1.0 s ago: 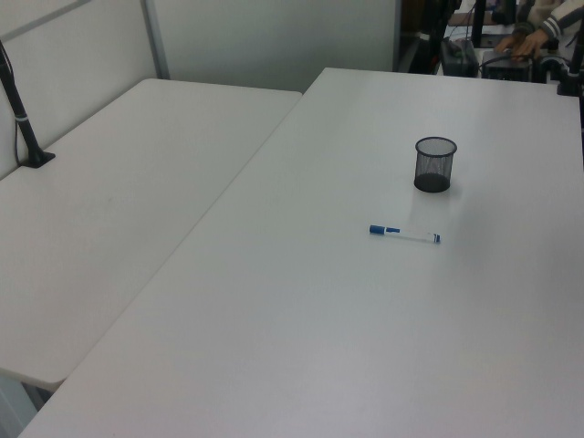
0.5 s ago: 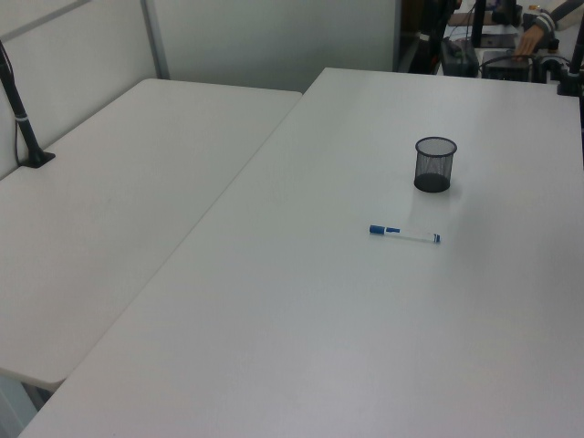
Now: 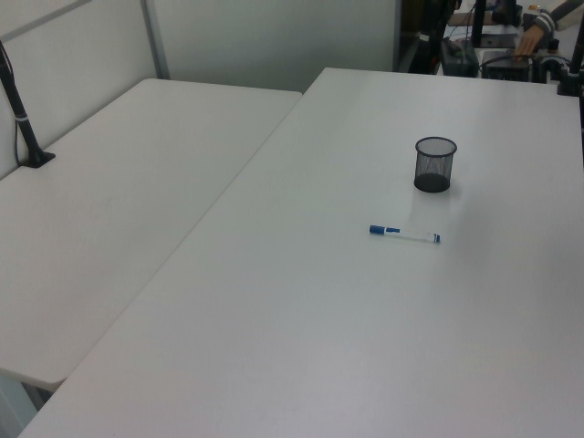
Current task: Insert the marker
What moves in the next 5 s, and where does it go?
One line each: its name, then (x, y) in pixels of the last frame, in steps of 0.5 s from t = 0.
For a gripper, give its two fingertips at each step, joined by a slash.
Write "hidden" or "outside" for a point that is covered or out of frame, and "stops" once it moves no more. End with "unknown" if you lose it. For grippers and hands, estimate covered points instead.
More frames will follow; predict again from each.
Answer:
white marker with blue cap: (404, 235) (404, 235) (404, 235) (404, 235) (404, 235) (404, 235) (402, 234) (405, 165) (424, 122) (424, 116) (421, 123)
gripper: (437, 39)/(423, 52) (436, 55)/(432, 71) (428, 111)/(432, 130) (404, 174)/(402, 198) (390, 208)/(383, 228) (381, 225)/(376, 235) (377, 228)/(374, 233) (380, 149)/(376, 153) (401, 108)/(398, 112) (404, 99)/(401, 102) (403, 109)/(400, 112)

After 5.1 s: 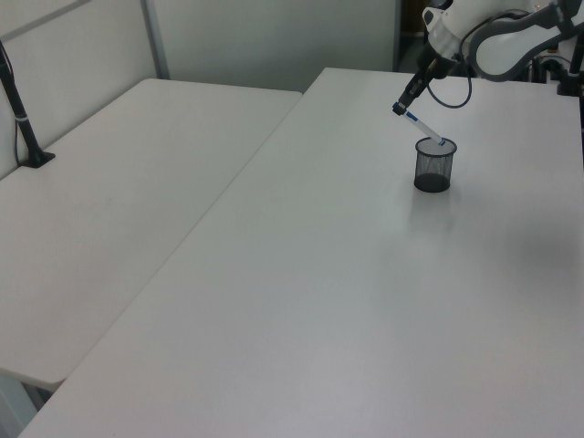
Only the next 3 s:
white marker with blue cap: (420, 125) (420, 138) (426, 152) (430, 161) stops
gripper: (400, 109)/(397, 112) (397, 119)/(394, 123) (403, 118)/(395, 128) (418, 90)/(404, 105) (449, 42)/(433, 55) (459, 38)/(444, 52) (447, 41)/(435, 56)

